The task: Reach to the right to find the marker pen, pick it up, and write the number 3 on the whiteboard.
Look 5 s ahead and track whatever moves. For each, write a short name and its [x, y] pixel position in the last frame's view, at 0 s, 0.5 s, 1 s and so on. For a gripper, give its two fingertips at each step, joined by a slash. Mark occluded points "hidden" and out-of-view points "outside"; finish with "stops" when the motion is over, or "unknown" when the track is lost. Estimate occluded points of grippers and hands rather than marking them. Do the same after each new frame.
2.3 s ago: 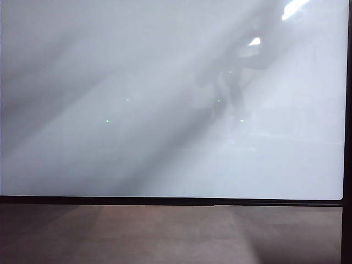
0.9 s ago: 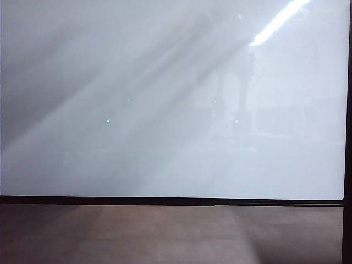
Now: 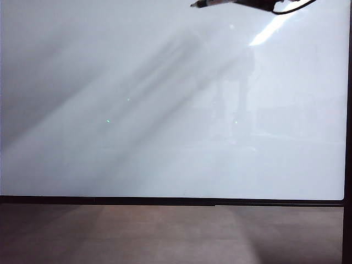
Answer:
black marker pen: [215, 2] [216, 11] [215, 21] [215, 21] [215, 27] [216, 33] [215, 36] [216, 38] stops
black robot gripper: [224, 0]/[227, 0] [219, 6]/[223, 8] [217, 16]/[221, 18] [217, 17]/[220, 19] [216, 23]/[219, 25] [216, 30]/[219, 32] [216, 34]/[219, 35] [216, 36]/[220, 37] stops

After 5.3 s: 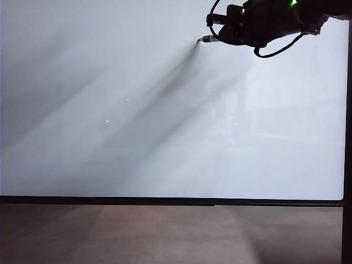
black marker pen: [218, 38] [219, 37] [222, 36] [224, 35] [225, 35] [226, 37] [227, 39] [226, 46] [226, 47] [222, 43] [209, 25]
black robot gripper: [218, 36]/[222, 37] [220, 34]/[223, 36] [222, 34]/[226, 35] [225, 34]/[227, 35] [226, 34]/[229, 35] [226, 35]/[229, 36] [227, 39]/[230, 39] [227, 45]/[229, 45] [227, 46]/[229, 46] [223, 42]/[226, 42] [207, 22]/[213, 24]

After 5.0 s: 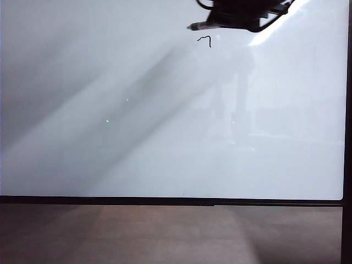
black marker pen: [209, 25] [210, 41] [215, 46] [212, 44] [211, 49] [212, 50] [212, 50] [214, 49] [217, 49] [220, 49] [222, 47]
black robot gripper: [207, 22]/[213, 23] [206, 40]/[212, 40] [212, 46]/[217, 46] [211, 45]/[216, 44] [211, 50]/[216, 49] [212, 51]/[217, 50] [212, 51]/[217, 50] [214, 50]/[219, 50] [216, 50]/[221, 50] [218, 50]/[223, 49] [220, 47]/[225, 47]

